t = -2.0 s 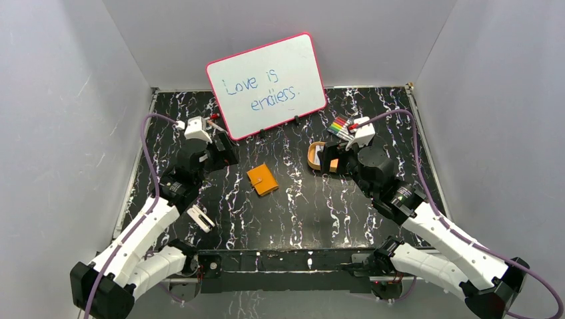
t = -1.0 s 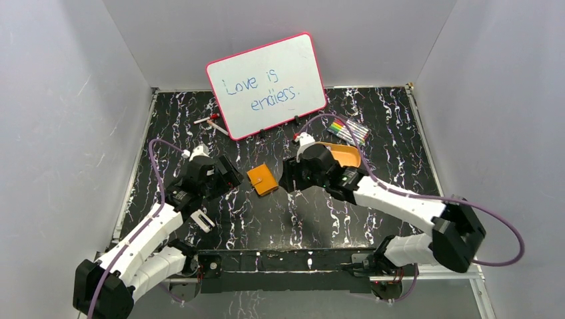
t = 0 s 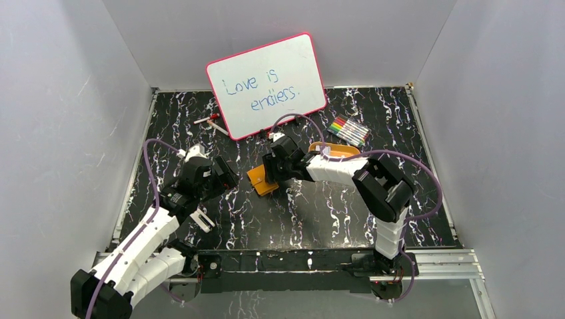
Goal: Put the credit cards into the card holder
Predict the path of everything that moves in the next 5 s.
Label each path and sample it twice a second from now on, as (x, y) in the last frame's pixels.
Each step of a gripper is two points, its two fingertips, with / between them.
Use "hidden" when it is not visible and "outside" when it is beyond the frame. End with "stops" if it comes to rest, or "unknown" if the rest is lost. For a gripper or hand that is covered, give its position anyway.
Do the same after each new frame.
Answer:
orange card holder: (262, 180) (269, 188) (275, 194) (275, 194) (275, 195) (275, 199) (275, 200) (275, 200) (273, 199) stops
robot's left gripper: (217, 188)/(238, 177) (226, 186)/(245, 178) (233, 181)/(251, 173) (253, 176)/(266, 171) (265, 178)/(274, 174) (261, 196)/(267, 193) (248, 200)/(260, 193) (254, 181)/(267, 177) (261, 190)/(272, 186) (258, 210)/(265, 206) (252, 201)/(261, 196)
robot's right gripper: (266, 180)/(277, 176) (276, 189)/(280, 188) (282, 195)/(295, 189) (279, 220)/(288, 217) (280, 205)/(289, 205) (284, 195)/(292, 195) (273, 181)/(290, 177) (278, 202)/(289, 200) (276, 206)/(288, 207) (270, 190)/(280, 190) (272, 180)/(284, 177)

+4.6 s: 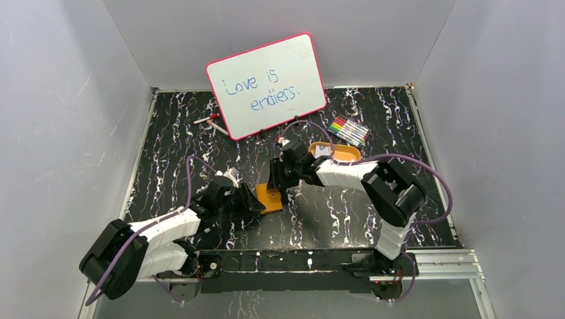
robot's left gripper: (258, 211)/(265, 207) (254, 195)/(261, 191) (260, 198)/(262, 197) (258, 203)/(259, 202) (257, 204)/(258, 204) (257, 203)/(258, 202) (262, 197)/(263, 197) (264, 197)/(265, 196) stops
robot's right gripper: (268, 187)/(278, 186) (276, 176)/(287, 172) (270, 189)/(279, 184) (265, 195)/(274, 189) (269, 195)/(276, 190) (270, 194)/(281, 187) stops

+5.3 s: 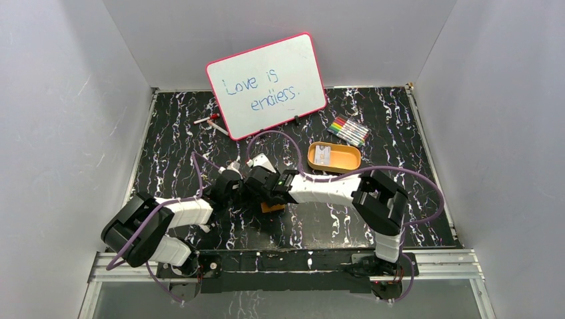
orange card holder: (271, 197) (271, 197) (271, 197) (271, 197) (275, 197) (278, 201) (281, 204) (288, 204) (295, 204) stops
robot's left gripper: (267, 198)/(268, 197) (267, 197)/(268, 197) (266, 197)/(267, 196) (266, 197)/(267, 196) (266, 197)/(268, 195) (253, 196)/(265, 189) (250, 203)/(261, 196) stops
robot's right gripper: (272, 198)/(281, 192) (273, 197)/(279, 193) (276, 193)/(276, 193) (279, 191)/(279, 191) (291, 189)/(291, 189) (278, 187)/(278, 187) (290, 191)/(290, 191) (325, 202)/(325, 202) (329, 207)/(341, 208) (311, 184)/(329, 185) (286, 192)/(309, 189)

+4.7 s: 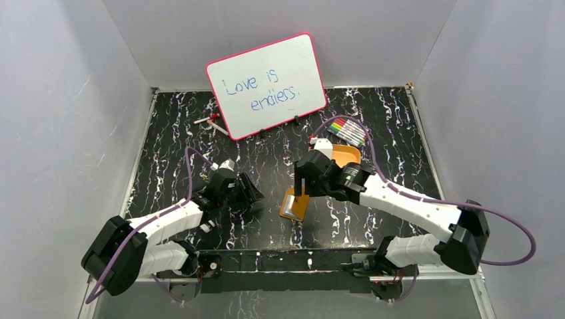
orange card holder: (295, 205) (295, 205) (295, 205) (302, 203) (310, 201) (315, 199) (317, 198) (318, 196) (319, 194) stops
robot's right gripper: (296, 188)/(317, 187) (280, 197)/(304, 192) (285, 205)/(306, 197) (294, 204)/(304, 200) (309, 199)/(309, 199) (316, 196)/(316, 196) (306, 199)/(322, 193) (315, 206)/(329, 200) (322, 200)/(326, 198) (318, 196)/(318, 196) (313, 198)/(329, 191)

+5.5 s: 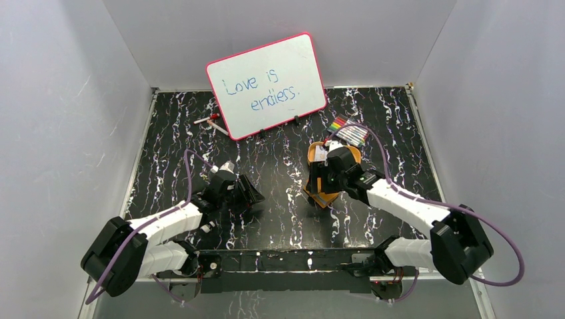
orange card holder: (321, 192) (323, 191) (324, 189) (295, 188) (280, 192) (284, 198) (289, 205) (286, 208) (288, 209) (292, 210) (293, 211)
robot's left gripper: (252, 204)/(263, 198) (253, 205)/(264, 198) (253, 205)/(264, 198) (250, 204)/(261, 197) (235, 200)/(247, 193) (249, 203)/(260, 196) (263, 200)/(272, 193) (264, 202)/(272, 196) (274, 202)/(278, 198) (283, 201)/(284, 200) (285, 200)/(286, 199)
robot's right gripper: (307, 187)/(325, 186) (302, 194)/(319, 189) (317, 191)/(324, 189) (308, 188)/(308, 188) (286, 189)/(286, 189) (305, 196)/(305, 196) (301, 199)/(301, 199) (290, 203)/(290, 203) (291, 202)/(291, 202) (294, 205)/(294, 205) (316, 203)/(325, 207)

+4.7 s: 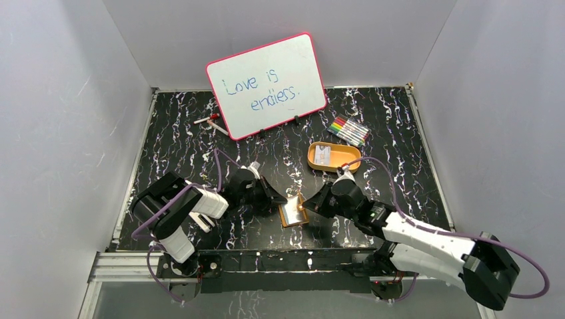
robot's left gripper: (285, 200)/(286, 199) (285, 200)/(286, 199) (285, 199)/(285, 199) (284, 199)/(285, 198) (284, 199)/(285, 198) (284, 200)/(284, 199) (275, 200)/(276, 199) (267, 201)/(270, 200) (261, 203)/(263, 202) stops
robot's right gripper: (304, 204)/(305, 204) (307, 195)/(318, 196) (271, 224)/(279, 220) (288, 216)/(297, 213) (302, 201)/(313, 198) (302, 197)/(310, 194) (296, 205)/(305, 205) (281, 207)/(292, 206) (283, 215)/(295, 209) (283, 216)/(296, 210) (285, 213)/(293, 209)

